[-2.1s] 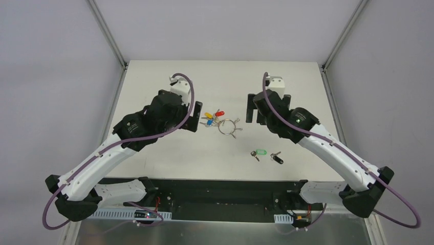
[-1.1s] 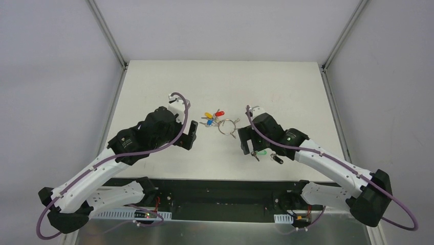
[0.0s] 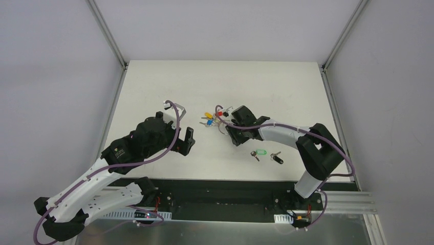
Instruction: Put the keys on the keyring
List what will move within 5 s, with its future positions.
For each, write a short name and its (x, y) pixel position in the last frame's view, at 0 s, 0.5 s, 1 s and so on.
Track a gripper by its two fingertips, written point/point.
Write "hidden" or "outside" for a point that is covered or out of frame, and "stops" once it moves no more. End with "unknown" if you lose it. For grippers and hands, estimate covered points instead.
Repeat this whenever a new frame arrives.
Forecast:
large keyring with colored keys: (221, 123) (221, 123) (221, 123) (220, 124) (225, 137) (221, 148) (212, 157) (202, 161) (199, 162) stops
robot's left gripper: (176, 130)/(194, 140) (176, 130)/(194, 141) (176, 130)/(195, 141) (177, 130)/(195, 142) (184, 135)/(199, 148) (194, 140)/(202, 158) (199, 139)/(203, 161) (200, 142)/(202, 165) (200, 144)/(201, 162) (200, 149)/(201, 157) (201, 154)/(201, 154)
robot's right gripper: (234, 142)/(239, 139) (234, 138)/(237, 136) (234, 137)/(235, 137) (234, 138)/(234, 138) (232, 134)/(232, 134) (229, 144)/(229, 144) (221, 154)/(221, 154) (210, 156)/(210, 156) (203, 156)/(203, 156) stops

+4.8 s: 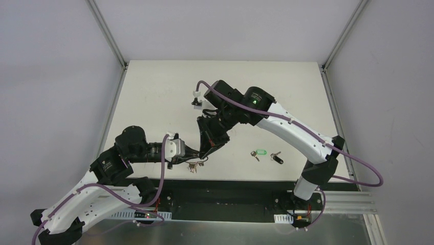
large keyring with colored keys: (196, 162) (198, 161) (198, 155) (193, 140) (185, 139) (186, 141) stops
robot's left gripper: (201, 154)/(201, 154) (202, 153)/(202, 153) (202, 146)/(202, 146) (196, 131)/(197, 131) (187, 128)/(187, 128) (188, 132)/(188, 132) stops
robot's right gripper: (201, 157)/(201, 157) (201, 154)/(203, 154) (213, 144)/(221, 140) (256, 130)/(266, 131) (255, 146)/(261, 148) (254, 152)/(257, 154) stops

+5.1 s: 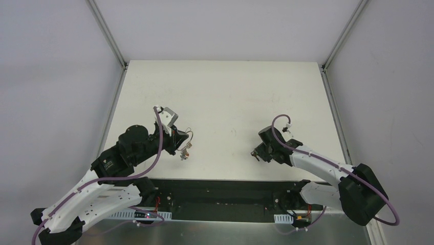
large keyring with colored keys: (186, 143) (186, 143) (187, 145) (190, 148) (195, 151) stops
key with green tag: (258, 155) (258, 155) (250, 146) (235, 147) (218, 155) (205, 153) (202, 149) (199, 148) (200, 148) (200, 146) (204, 143)
robot's left gripper: (188, 134)/(188, 134) (188, 134)/(188, 134) (189, 135)/(189, 135) (194, 139)/(194, 139) (197, 142)/(197, 142) stops
robot's right gripper: (256, 150)/(258, 153) (256, 151)/(256, 151) (253, 141)/(253, 141) (238, 145)/(238, 145) (219, 151)/(219, 151) (206, 149)/(206, 149) (201, 144)/(201, 144) (200, 142)/(200, 142) (200, 141)/(200, 141) (200, 139)/(200, 139) (200, 134)/(200, 134)

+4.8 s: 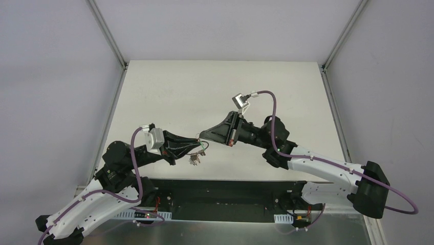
large keyring with colored keys: (198, 152) (195, 150) (195, 145) (194, 143) (193, 143) (193, 143) (192, 141) (192, 141) (193, 141) (196, 137) (201, 136)
key with green tag: (201, 142) (209, 144) (202, 145) (198, 141) (196, 139) (196, 139) (195, 137) (193, 135) (191, 133) (191, 132) (202, 131)
robot's left gripper: (200, 141)/(200, 141) (197, 139)/(197, 139) (196, 133)/(196, 133) (195, 130)/(195, 130) (195, 130)/(195, 130) (195, 130)/(195, 130) (195, 129)/(195, 129) (194, 128)/(194, 128) (194, 128)/(194, 128) (197, 128)/(198, 129) (199, 130)/(199, 130)
robot's right gripper: (200, 135)/(200, 135) (208, 136)/(208, 136) (201, 140)/(201, 140) (198, 136)/(198, 136) (197, 133)/(197, 133) (196, 132)/(196, 132) (196, 130)/(196, 130) (195, 127)/(195, 127) (193, 124)/(193, 124) (197, 125)/(197, 125) (204, 127)/(204, 127)

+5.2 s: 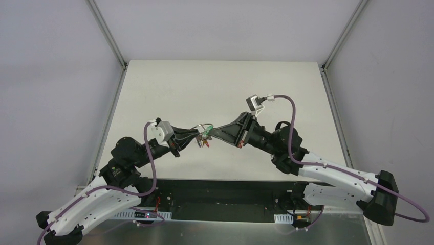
large keyring with colored keys: (203, 135) (198, 129) (195, 127) hidden hidden hidden (198, 127) stops
key with green tag: (208, 131) (205, 127) (206, 132) hidden hidden hidden hidden (197, 119) stops
robot's left gripper: (198, 130)/(198, 130) (197, 129)/(197, 129) (194, 125)/(194, 125) (188, 120)/(188, 120) (174, 114)/(174, 114) (215, 115)/(222, 121) (233, 98)/(246, 107) (170, 98)/(188, 104) (161, 125)/(176, 133) (164, 133)/(178, 142) (164, 134)/(178, 142)
robot's right gripper: (210, 132)/(210, 132) (229, 149)/(228, 149) (237, 149)/(241, 150) (237, 151)/(243, 152) (238, 153)/(245, 153) (246, 155)/(253, 156) (244, 156)/(252, 157) (230, 131)/(239, 133) (211, 117)/(219, 117) (210, 116)/(217, 115) (210, 117)/(216, 116)

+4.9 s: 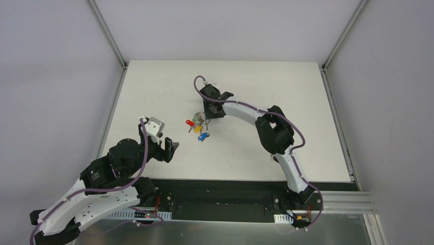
large keyring with colored keys: (198, 127) (198, 127) (199, 128) (202, 136) (206, 147) (203, 148) stops
key with green tag: (197, 119) (197, 119) (197, 121) (197, 123) hidden hidden hidden (211, 129) stops
robot's left gripper: (164, 134)/(178, 142) (164, 134)/(178, 142) (164, 134)/(178, 142) (155, 133)/(169, 140) (147, 132)/(162, 138) stops
robot's right gripper: (210, 117)/(216, 116) (209, 118)/(211, 117) (211, 119)/(211, 119) (203, 111)/(203, 111) (193, 126)/(193, 126) (196, 131)/(203, 128) (184, 145)/(193, 141) (186, 145)/(194, 142) (185, 143)/(190, 141) stops

